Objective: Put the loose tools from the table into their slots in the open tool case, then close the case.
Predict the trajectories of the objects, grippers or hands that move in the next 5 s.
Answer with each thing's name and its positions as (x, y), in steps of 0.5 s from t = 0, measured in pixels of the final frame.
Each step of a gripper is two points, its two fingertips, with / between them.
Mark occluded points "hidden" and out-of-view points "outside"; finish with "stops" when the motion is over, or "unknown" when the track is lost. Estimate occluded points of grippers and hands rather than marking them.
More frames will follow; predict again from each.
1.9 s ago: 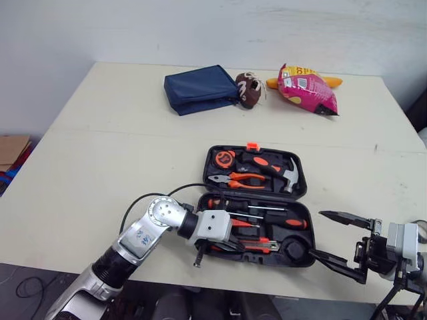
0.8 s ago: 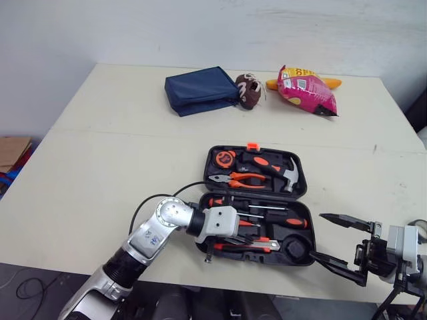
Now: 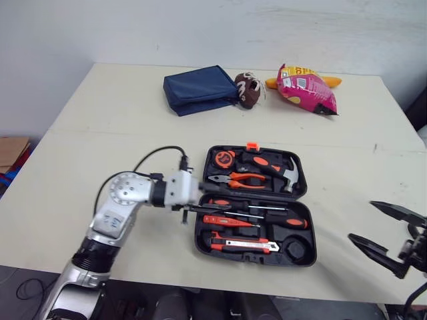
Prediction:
black tape roll: (420, 231) (420, 231) (420, 231) (420, 231) (419, 230) (417, 227) (391, 212) (322, 230) (292, 242) (294, 244) (296, 246)
left gripper: (230, 191)/(231, 208) (94, 167)/(115, 191) (132, 166)/(149, 196) (170, 166)/(182, 201) (201, 166)/(210, 206) (207, 169)/(214, 210) (210, 170)/(217, 213) (211, 179)/(215, 224) (211, 186)/(213, 231) (210, 188)/(213, 233) (210, 191)/(213, 236)
right gripper: (369, 202)/(348, 235) outside outside outside (425, 223)/(404, 247) (416, 221)/(402, 237) (387, 212)/(382, 220) (320, 235)/(321, 245) (290, 245)/(295, 261) (288, 241)/(296, 261) (286, 236)/(297, 262)

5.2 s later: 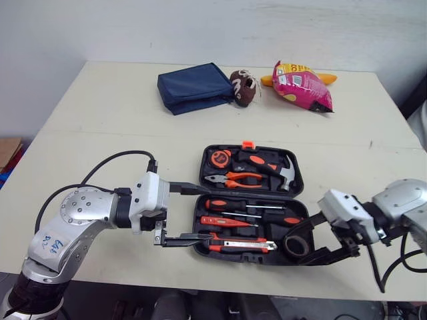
black tool case: (253, 205) (253, 205) (254, 205) (258, 206) (254, 204) (246, 198) (245, 196) (247, 195) (247, 194) (247, 182) (246, 168)
orange utility knife: (242, 245) (242, 245) (243, 245) (246, 245) (243, 243) (235, 235) (234, 232) (235, 232) (235, 231) (235, 223) (234, 213)
black tape roll: (296, 247) (295, 245) (295, 246) (300, 249) (296, 246) (287, 239) (286, 236) (288, 236) (288, 235) (286, 226) (284, 215)
left gripper: (210, 192)/(213, 237) (203, 193)/(208, 236) (187, 189)/(192, 222) (180, 190)/(180, 192) (202, 190)/(202, 192) (204, 184)/(204, 188) (175, 166)/(185, 176) (177, 159)/(188, 169) (211, 165)/(209, 169) (214, 157)/(211, 161) (210, 145)/(207, 150)
right gripper: (286, 234)/(298, 263) (282, 250)/(283, 255) (285, 239)/(286, 243) (302, 203)/(302, 206) (303, 200)/(303, 203) (285, 194)/(285, 198) (304, 176)/(295, 183) (308, 169)/(299, 177) (288, 173)/(288, 178) (284, 165)/(286, 169) (285, 154)/(286, 158)

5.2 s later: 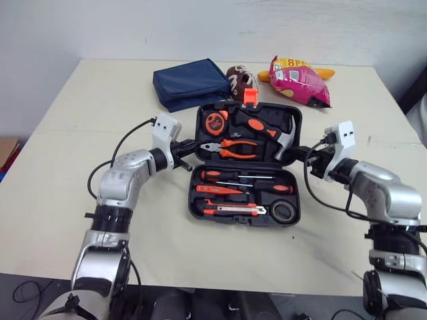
black tool case: (246, 163) (246, 176) (246, 190) (245, 200) (242, 199) (240, 188) (238, 176) stops
left gripper: (208, 141)/(206, 145) (187, 142)/(189, 149) (165, 143)/(173, 153) (157, 144)/(167, 155) (204, 147)/(204, 149) (194, 147)/(195, 150) (185, 148)/(186, 151) (252, 170)/(252, 173) stops
right gripper: (286, 149)/(286, 154) (296, 180)/(296, 184) (306, 210)/(306, 214) (309, 234)/(308, 238) (282, 233)/(282, 237) (283, 204)/(283, 207) (284, 174)/(284, 177) (278, 173)/(277, 176) (266, 177)/(265, 180) (263, 186)/(262, 189) (260, 192)/(259, 195)

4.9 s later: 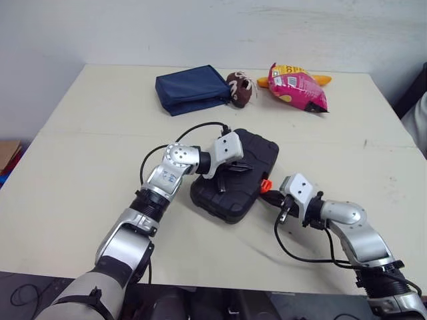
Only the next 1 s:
left gripper: (253, 167)/(253, 169) (251, 170)/(251, 173) (235, 164)/(235, 169)
right gripper: (260, 193)/(260, 195) (260, 180)/(259, 182) (285, 171)/(284, 174)

